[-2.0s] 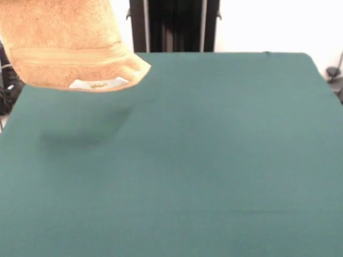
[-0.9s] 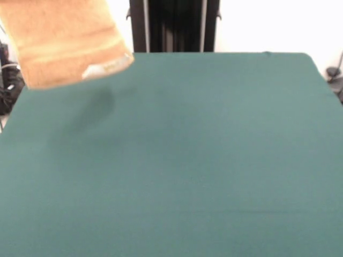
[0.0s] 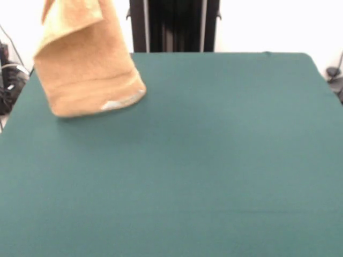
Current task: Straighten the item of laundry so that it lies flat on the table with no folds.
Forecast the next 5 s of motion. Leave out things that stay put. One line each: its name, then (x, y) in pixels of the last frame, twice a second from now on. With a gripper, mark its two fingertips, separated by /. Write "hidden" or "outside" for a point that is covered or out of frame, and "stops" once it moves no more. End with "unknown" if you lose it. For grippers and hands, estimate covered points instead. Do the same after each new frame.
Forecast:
orange towel: (87, 58) (109, 72) (126, 81) (137, 79) (155, 80) (169, 98) (174, 105) stops
red gripper with black fingers: outside outside (153, 14)/(164, 17) (179, 20)/(189, 23) (208, 33)/(218, 35) (212, 42)/(235, 50) (210, 47)/(237, 57) (189, 34)/(218, 45) (146, 15)/(174, 27) (72, 14)/(96, 27) (94, 41)/(120, 52)

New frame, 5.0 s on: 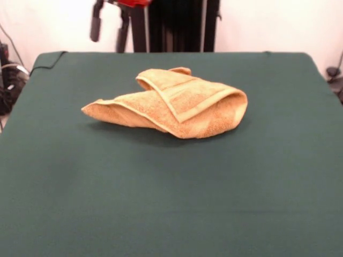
orange towel: (174, 105) (174, 105) (174, 105) (174, 105) (174, 105) (166, 103) stops
red gripper with black fingers: (94, 41)/(120, 52) (135, 39)/(160, 49) (169, 52)/(194, 60) (197, 55)/(221, 63) (199, 75)/(219, 84) (188, 85)/(204, 95) (190, 71)/(206, 84) (203, 36)/(219, 50) (197, 18)/(215, 32) (181, 5)/(197, 19) (156, 2)/(170, 16)

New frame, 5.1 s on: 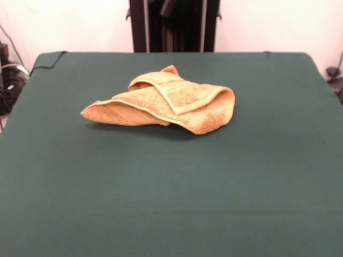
red gripper with black fingers: (150, 2)/(165, 16) (116, 21)/(128, 34) (133, 64)/(144, 74) (150, 73)/(161, 82) (179, 50)/(194, 57) (189, 34)/(204, 41) (178, 47)/(193, 56) (170, 59)/(182, 71) (162, 58)/(174, 69) (154, 66)/(166, 78) (154, 82)/(166, 95)

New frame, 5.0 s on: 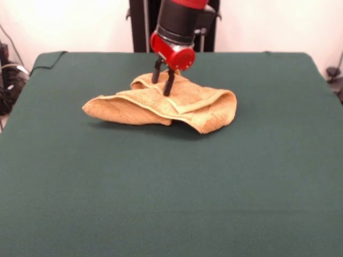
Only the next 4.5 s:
red gripper with black fingers: (154, 82)/(166, 95) (161, 70)/(172, 80) (162, 54)/(167, 57) (149, 51)/(154, 56) (136, 57)/(145, 69) (137, 68)/(147, 79) (145, 69)/(156, 80) (146, 72)/(157, 83) (144, 83)/(153, 95) (149, 90)/(154, 97)

